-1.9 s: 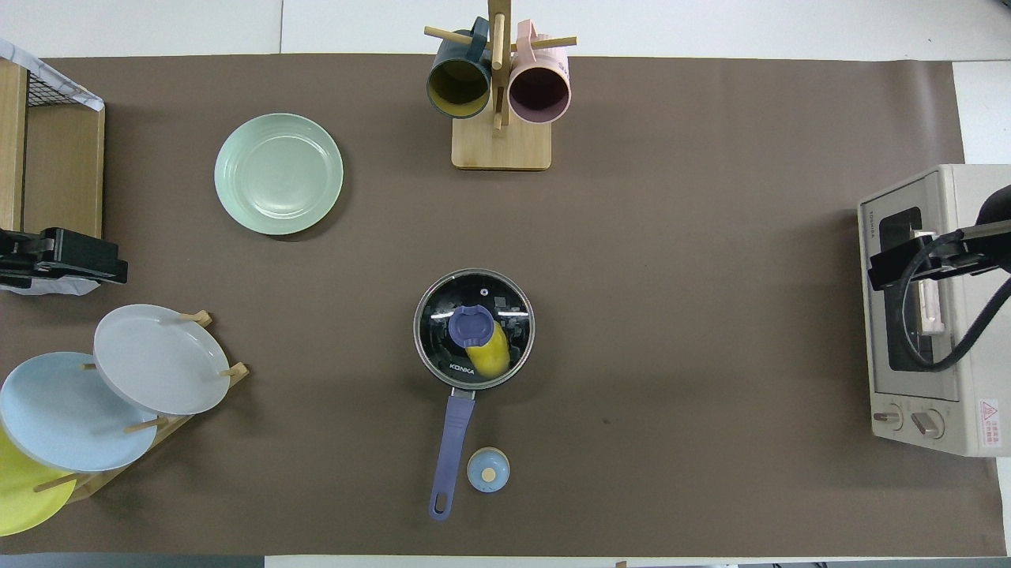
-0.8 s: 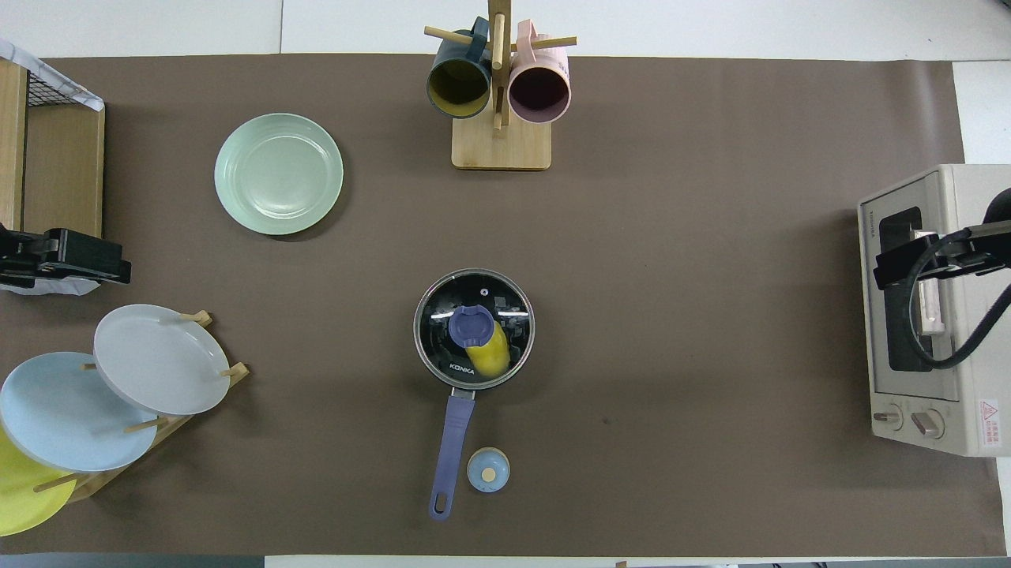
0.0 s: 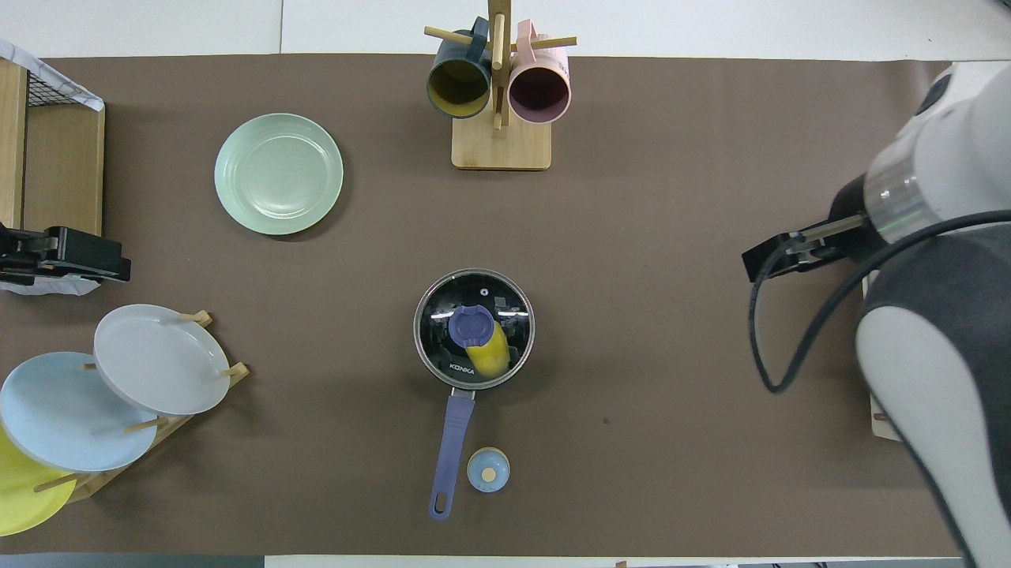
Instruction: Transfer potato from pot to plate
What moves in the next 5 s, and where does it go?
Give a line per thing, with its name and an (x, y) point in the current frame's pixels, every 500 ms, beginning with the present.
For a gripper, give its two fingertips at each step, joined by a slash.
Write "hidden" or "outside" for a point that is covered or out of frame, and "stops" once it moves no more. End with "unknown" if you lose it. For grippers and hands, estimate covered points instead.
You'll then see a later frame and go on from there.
glass lid with blue knob: (474, 328) (474, 328) (474, 328) (474, 328) (474, 328) (474, 328) (476, 322) (540, 283) (651, 224) (739, 215) (757, 246)
robot's left gripper: (119, 268)/(28, 273) (105, 271)/(61, 274) (85, 273)/(84, 273) (110, 270)/(54, 273) (119, 267)/(29, 272) (119, 267)/(29, 272) (120, 267)/(29, 272) (124, 265)/(34, 270) (314, 274)/(232, 292) (490, 324)/(428, 344) (492, 313)/(435, 333)
robot's right gripper: (842, 248)/(759, 270) (582, 297)/(504, 313) (510, 304)/(442, 319) (502, 318)/(438, 331) (501, 317)/(440, 327) (495, 319)/(449, 326) (493, 318)/(450, 325) (536, 275)/(490, 284) (681, 204)/(637, 220) (769, 195)/(728, 212) (786, 230)/(747, 245)

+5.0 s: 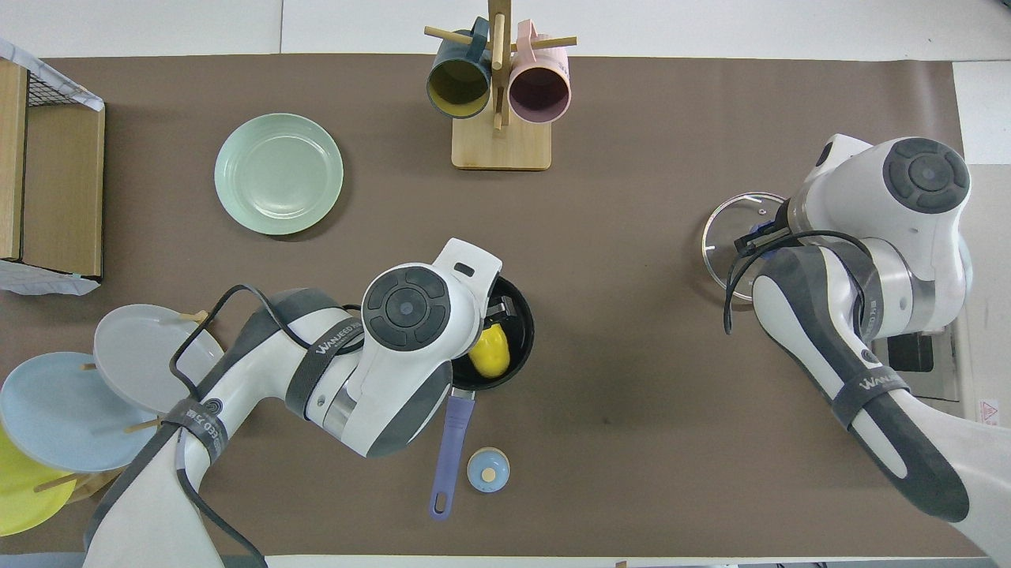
yellow potato: (487, 347) (487, 347) (487, 347) (487, 347) (487, 347) (414, 302) (276, 229) (270, 197) (272, 181) (276, 180) (283, 170)
robot's left gripper: (492, 313)/(435, 333) (501, 319)/(447, 339) (508, 325)/(454, 347) (511, 329)/(458, 352) (502, 333)/(471, 346) (496, 325)/(464, 339) (286, 205)/(246, 220) (265, 171)/(232, 179) (280, 164)/(249, 170) (283, 165)/(252, 170) (289, 160)/(234, 167)
robot's right gripper: (786, 230)/(747, 245) (788, 232)/(750, 247) (789, 237)/(751, 250) (792, 235)/(754, 248) (797, 233)/(748, 249) (841, 218)/(779, 237) (933, 237)/(852, 258) (923, 240)/(841, 259) (930, 246)/(847, 263) (953, 247)/(869, 261) (954, 241)/(870, 256)

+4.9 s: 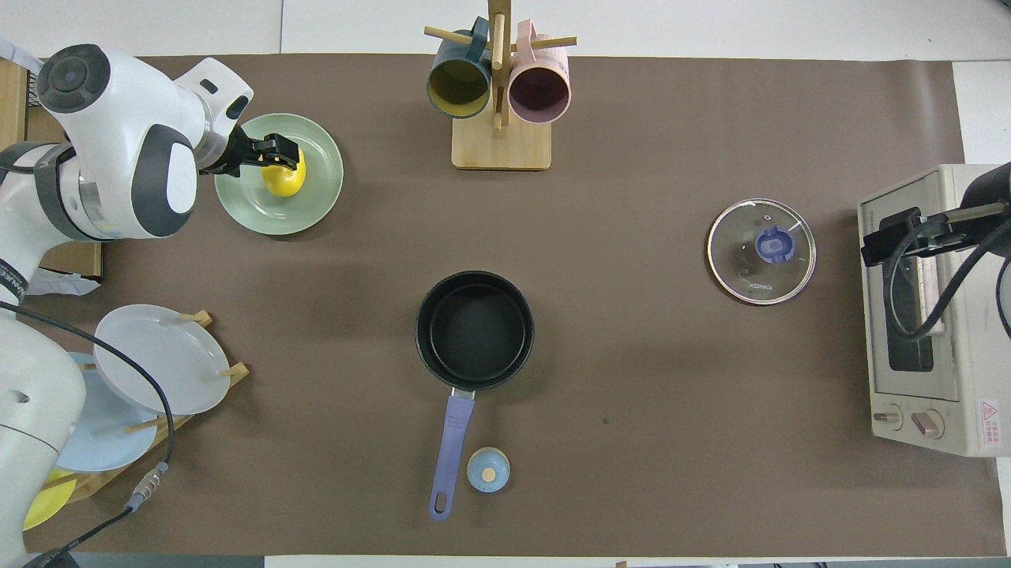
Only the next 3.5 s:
robot's left gripper: (289, 161)/(238, 168) (226, 148)/(165, 160) (98, 190)/(14, 206) (96, 258)/(7, 271) (93, 252)/(2, 265) (101, 252)/(11, 264) stops

